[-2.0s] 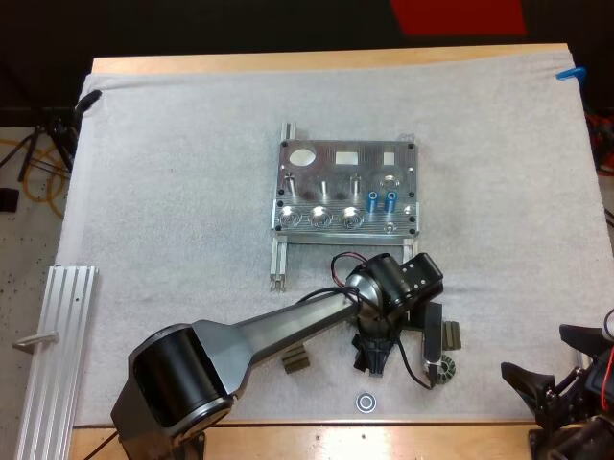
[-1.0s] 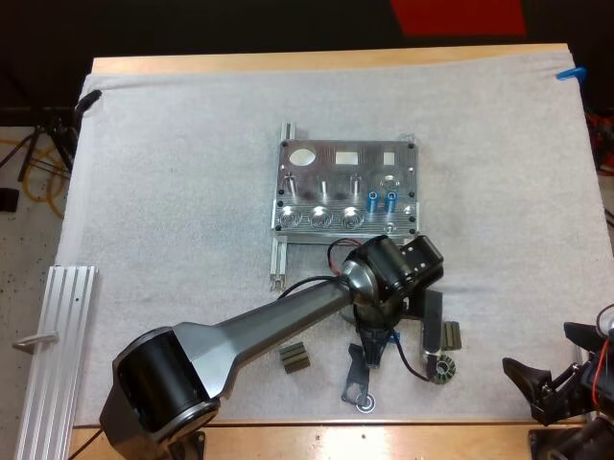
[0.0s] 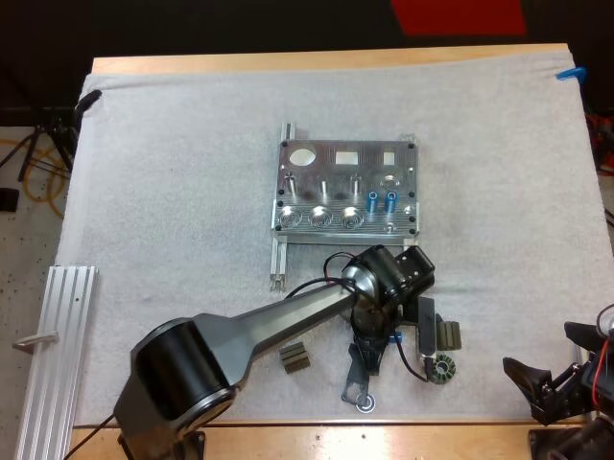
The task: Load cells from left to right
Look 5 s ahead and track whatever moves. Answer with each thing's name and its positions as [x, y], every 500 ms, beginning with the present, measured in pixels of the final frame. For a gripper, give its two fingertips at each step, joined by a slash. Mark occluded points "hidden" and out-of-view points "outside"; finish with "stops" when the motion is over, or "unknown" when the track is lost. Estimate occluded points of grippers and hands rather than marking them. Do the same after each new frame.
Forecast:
blue cylindrical cell: [389, 336] hidden hidden hidden hidden hidden hidden hidden [377, 278] [380, 233] hidden
robot's left gripper: [385, 330]/[388, 343] [383, 303]/[386, 319] [356, 310]/[360, 327] [356, 311]/[360, 328] [358, 306]/[362, 323] [381, 298]/[385, 315] [383, 299]/[387, 317] [369, 273]/[385, 318] [239, 187]/[278, 218] [154, 206]/[203, 227] [155, 267]/[202, 285]
robot's right gripper: [509, 369]/[562, 321] [513, 364]/[569, 317] [472, 351]/[518, 302] [396, 307]/[412, 280] [380, 314]/[390, 291] [379, 312]/[389, 289] [383, 303]/[387, 294] [380, 298]/[384, 289] [383, 284]/[389, 274] [384, 234]/[393, 225] [404, 199]/[415, 189]

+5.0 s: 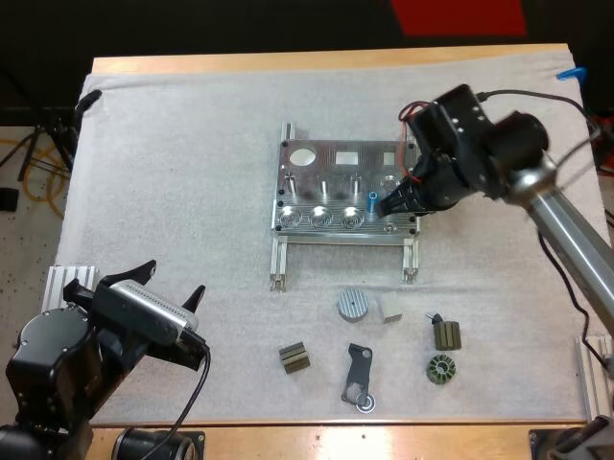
robot's left gripper: [155, 267]/[202, 285] [158, 268]/[204, 287] [159, 268]/[205, 287] [159, 268]/[205, 287] [159, 268]/[205, 287] [159, 268]/[205, 287] [159, 268]/[205, 287] [159, 268]/[205, 287] [159, 263]/[205, 283] [166, 188]/[211, 202] [130, 205]/[182, 220]
robot's right gripper: [404, 199]/[415, 189] [418, 204]/[427, 195] [411, 201]/[420, 192] [411, 202]/[420, 193] [411, 205]/[419, 196] [408, 204]/[417, 195] [406, 198]/[415, 190] [403, 196]/[419, 179] [398, 171]/[431, 139] [473, 105]/[522, 77] [608, 162]/outside

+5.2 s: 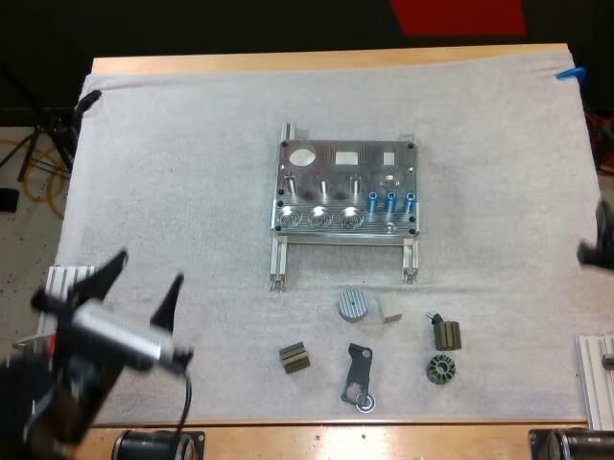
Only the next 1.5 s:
robot's left gripper: [127, 257]/[180, 276] [128, 355]/[178, 375] [144, 330]/[191, 345] [157, 326]/[200, 337]
robot's right gripper: [605, 214]/outside [612, 319]/outside [596, 328]/outside [561, 332]/outside

